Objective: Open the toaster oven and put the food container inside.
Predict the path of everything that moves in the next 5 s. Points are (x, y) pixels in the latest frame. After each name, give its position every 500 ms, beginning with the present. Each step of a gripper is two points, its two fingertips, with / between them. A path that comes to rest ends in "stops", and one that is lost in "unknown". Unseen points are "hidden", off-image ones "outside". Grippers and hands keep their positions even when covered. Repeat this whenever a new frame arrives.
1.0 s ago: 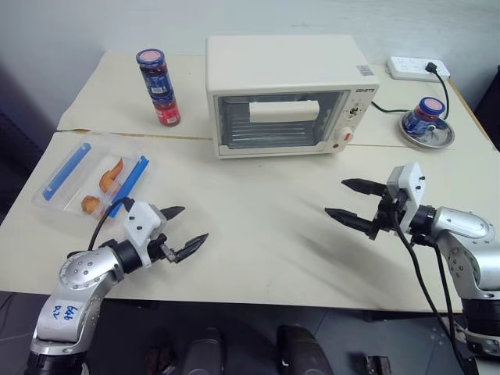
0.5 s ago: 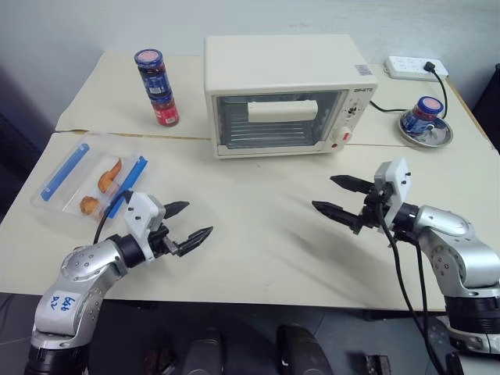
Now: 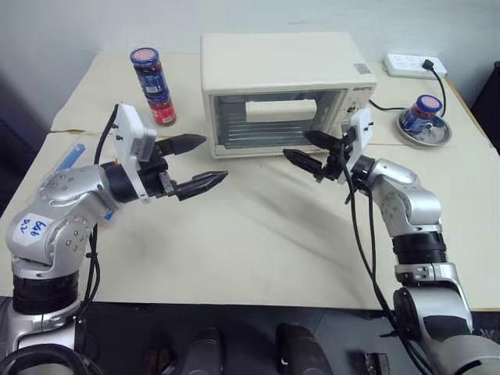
clear food container with blue clips: (89, 178) (78, 180) (72, 183) (70, 184) (84, 180) (89, 179) (94, 177) (99, 176) (98, 176) (96, 177) (172, 180)
glass toaster oven door with white handle: (273, 122) (265, 121) (264, 139) (264, 150) (271, 168) (270, 181) (274, 182) (278, 182) stops
left gripper: (207, 138)/(228, 173) (204, 120)/(227, 155) (188, 87)/(207, 108) (216, 121)/(218, 125) (227, 167)/(229, 170) (214, 182)/(219, 187) (141, 174)/(145, 186) (71, 192)/(65, 204) (78, 196)/(73, 202) (84, 201)/(80, 200) (137, 182)/(141, 192)
right gripper: (303, 134)/(283, 151) (305, 112)/(283, 130) (298, 140)/(277, 162) (296, 155)/(274, 177) (337, 177)/(318, 200) (345, 176)/(331, 205) (322, 158)/(314, 192) (307, 153)/(303, 188) (310, 157)/(304, 190) (312, 160)/(304, 193) (327, 168)/(316, 198)

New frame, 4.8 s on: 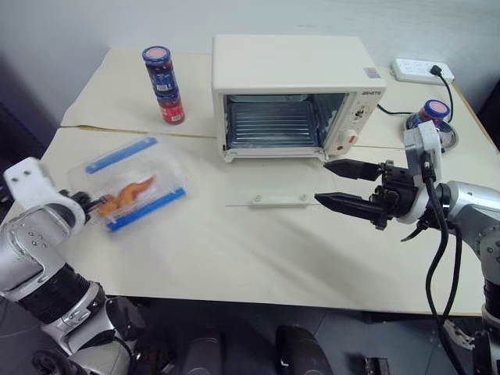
clear food container with blue clips: (129, 185) (237, 171) (287, 163) (281, 166) (276, 168) (270, 163) (268, 143) (265, 127) (265, 125) (269, 124) (270, 121)
glass toaster oven door with white handle: (278, 182) (280, 182) (277, 180) (275, 180) (274, 180) (272, 180) (270, 180) (265, 180) (265, 180) (269, 180) (271, 180)
left gripper: (100, 197)/(106, 200) (192, 159)/(194, 179) (242, 146)/(248, 163) (228, 154)/(232, 165) (214, 161)/(216, 167) (223, 171)/(225, 174) (241, 154)/(243, 156) (243, 119)/(245, 121) (241, 153)/(243, 155) (226, 170)/(229, 175) (203, 155)/(210, 164)
right gripper: (323, 165)/(314, 196) (332, 173)/(318, 201) (373, 180)/(354, 205) (357, 194)/(344, 210) (340, 208)/(335, 215) (314, 196)/(312, 199) (291, 159)/(290, 161) (285, 133)/(284, 136) (281, 144)/(280, 147) (289, 172)/(288, 175) (305, 203)/(304, 205)

